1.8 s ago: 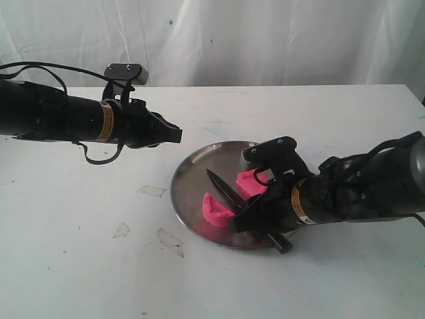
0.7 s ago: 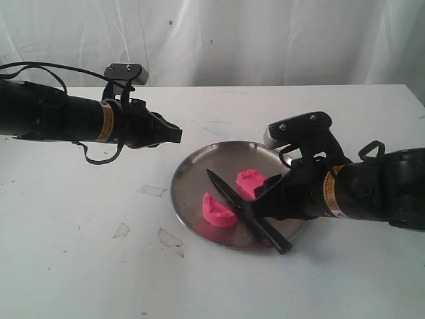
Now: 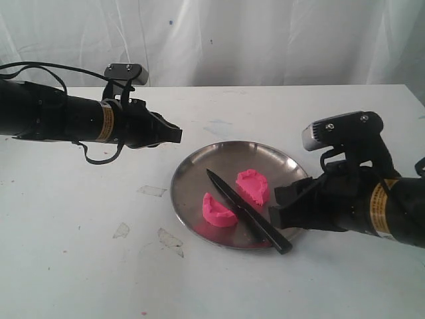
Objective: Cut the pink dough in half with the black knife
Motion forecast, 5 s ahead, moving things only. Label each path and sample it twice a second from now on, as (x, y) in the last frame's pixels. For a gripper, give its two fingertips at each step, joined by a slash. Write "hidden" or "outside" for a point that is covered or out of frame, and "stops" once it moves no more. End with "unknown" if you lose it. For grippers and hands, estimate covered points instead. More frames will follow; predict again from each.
robot's left gripper: (178, 134)/(180, 134) (178, 134)/(180, 134) (178, 134)/(180, 134) (178, 134)/(180, 134) (178, 134)/(180, 134) (178, 134)/(180, 134) (178, 134)/(180, 134) (178, 134)/(180, 134) (178, 134)/(180, 134) (116, 159)/(117, 158) (114, 164)/(116, 164)
robot's right gripper: (273, 194)/(297, 188) (299, 180)/(325, 179) (307, 170)/(333, 172) (294, 159)/(320, 158) (307, 148)/(334, 144) (323, 139)/(352, 133) (338, 137)/(368, 130) (392, 159)/(424, 153) (419, 182)/outside outside outside

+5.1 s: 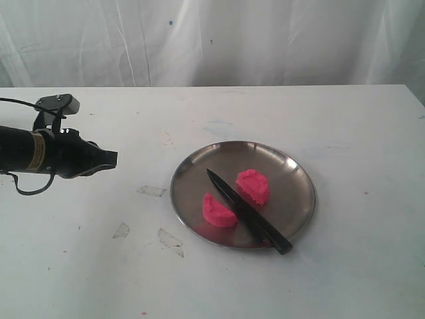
robot's left gripper: (115, 165)/(117, 164) (96, 87)/(98, 87) (92, 58)/(94, 57) outside outside outside outside outside outside outside outside

